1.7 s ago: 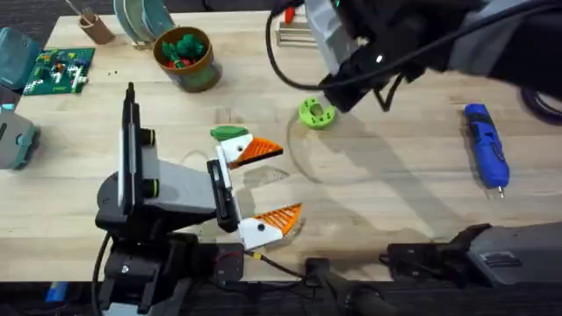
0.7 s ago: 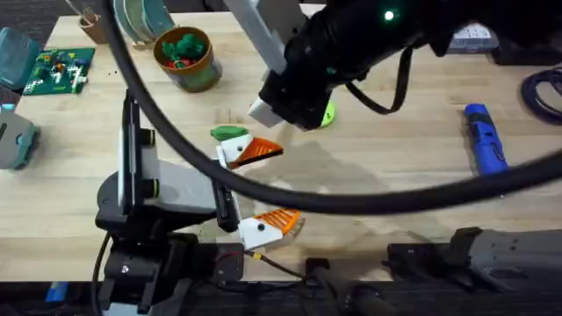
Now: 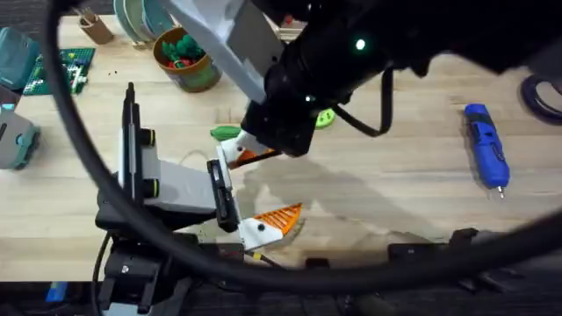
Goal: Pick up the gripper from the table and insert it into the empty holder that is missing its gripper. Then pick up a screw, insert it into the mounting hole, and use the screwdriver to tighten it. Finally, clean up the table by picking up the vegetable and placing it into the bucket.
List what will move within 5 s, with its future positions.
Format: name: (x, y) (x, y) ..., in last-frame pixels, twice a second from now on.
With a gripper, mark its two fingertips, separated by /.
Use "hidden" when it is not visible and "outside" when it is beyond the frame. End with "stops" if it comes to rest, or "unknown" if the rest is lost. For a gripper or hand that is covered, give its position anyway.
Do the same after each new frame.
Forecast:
left gripper: (284, 151)/(302, 203) (284, 151)/(302, 203) (284, 150)/(302, 203) (284, 150)/(302, 203) (284, 150)/(302, 203) (284, 152)/(303, 204) (284, 153)/(303, 205) (284, 153)/(303, 205) (286, 159)/(301, 199) (289, 167)/(296, 188) (292, 176)/(292, 177)
right gripper: (249, 137)/(251, 139) (244, 139)/(246, 141) (239, 141)/(242, 143) (238, 143)/(241, 145) (238, 145)/(241, 147) (238, 146)/(241, 148) (238, 147)/(241, 149) (237, 144)/(247, 143) (246, 127)/(267, 112) (265, 102)/(294, 66) (283, 77)/(321, 21)

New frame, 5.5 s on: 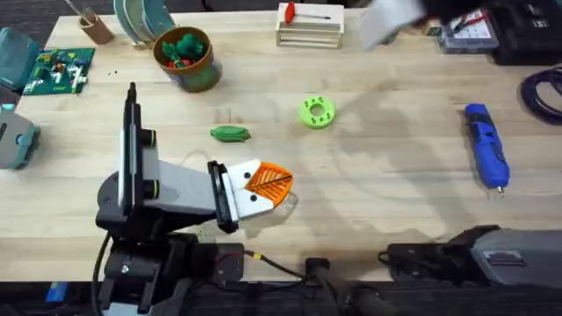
blue electric screwdriver: (487, 147) (487, 147) (487, 147) (487, 147) (487, 147) (487, 147) (487, 147) (487, 147) (484, 147) (486, 143) (503, 110)
right gripper: (376, 37)/(423, 0) (504, 77)/(560, 44) (540, 97)/(560, 93) (519, 98)/(560, 100) (494, 112)/(553, 114) (475, 123)/(537, 124) (455, 133)/(521, 133) (460, 135)/(507, 134) (465, 133)/(499, 136) (469, 128)/(502, 133) (492, 91)/(524, 100)

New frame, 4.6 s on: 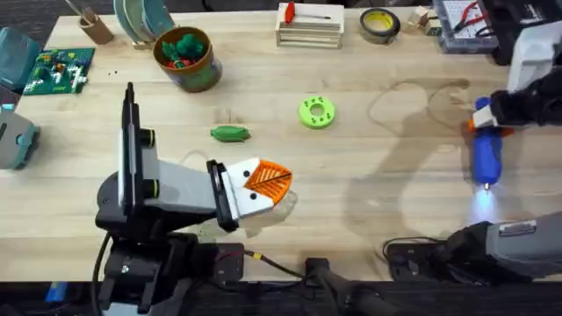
blue electric screwdriver: (486, 142) (508, 102) (524, 61) (430, 42) (329, 47) (277, 60) (237, 79) (219, 90) (218, 93) (219, 87) (244, 51)
right gripper: (470, 127)/(503, 133) (498, 83)/(530, 91) (538, 11)/(560, 24) (429, 0)/(459, 5) (318, 11)/(335, 0) (255, 40)/(276, 13) (210, 75)/(233, 41) (195, 94)/(215, 59) (195, 99)/(214, 64) (194, 94)/(214, 56) (212, 51)/(237, 11)

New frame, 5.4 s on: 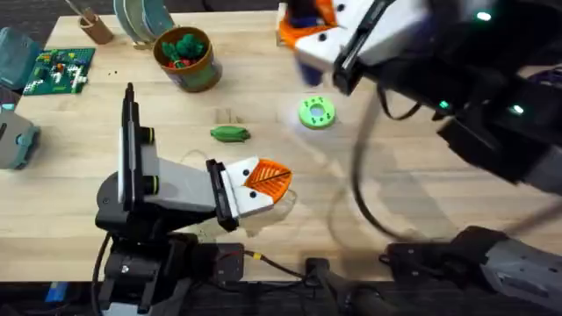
blue electric screwdriver: (306, 28) hidden hidden hidden hidden (374, 68) stops
small black screw: (246, 172) (246, 172) (246, 172) (246, 172) (245, 168) (241, 156) (232, 145) (199, 130) (165, 111) hidden hidden
left gripper: (292, 170)/(292, 173) (292, 170)/(292, 173) (292, 170)/(292, 173) (292, 170)/(292, 173) (290, 167)/(293, 176) (285, 157)/(297, 188) (275, 145)/(298, 189) (244, 127)/(281, 161) (220, 108)/(258, 146) (224, 108)/(244, 152) (224, 114)/(238, 152)
right gripper: (280, 25)/(301, 0) (317, 49)/(332, 26) (354, 72)/(363, 53) (348, 91)/(369, 37) (344, 72)/(378, 27) (347, 49)/(396, 17) (328, 56)/(382, 28) (317, 59)/(371, 32) (317, 57)/(371, 31) (319, 64)/(371, 38) (321, 72)/(371, 47)

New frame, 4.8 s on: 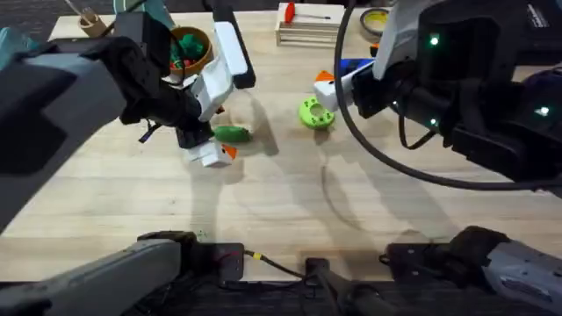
green toy vegetable: (230, 133) (230, 133) (230, 133) (231, 136) (228, 121) (214, 75) (201, 39) (193, 46) (190, 56) stops
left gripper: (223, 110)/(237, 150) (227, 119)/(239, 155) (227, 122)/(239, 159) (229, 127)/(238, 158) (224, 112)/(230, 133) (208, 64)/(213, 85) (194, 28)/(199, 49) (189, 38)/(195, 55) (180, 39)/(194, 66) (170, 21)/(186, 47) (158, 4)/(179, 46)

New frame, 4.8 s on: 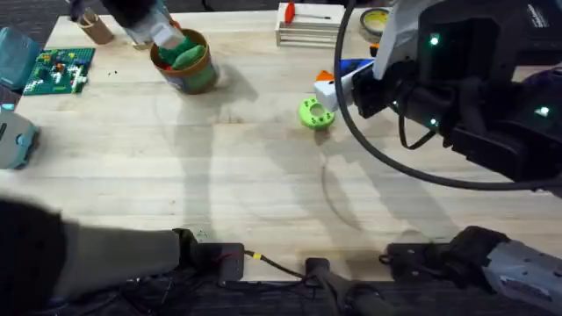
small black screw: hidden hidden hidden hidden hidden hidden hidden hidden (93, 28) (132, 76) (154, 100)
left gripper: (164, 9)/(180, 31) (157, 1)/(186, 63) (181, 2)/(219, 68) (181, 1)/(221, 65) (185, 8)/(222, 71) (191, 8)/(229, 55) (193, 0)/(238, 13) (170, 0)/(229, 6) (161, 4)/(237, 41) (184, 50)/(247, 81) (198, 73)/(253, 101)
right gripper: (321, 72)/(371, 47) (322, 70)/(373, 44) (328, 60)/(380, 33) stops

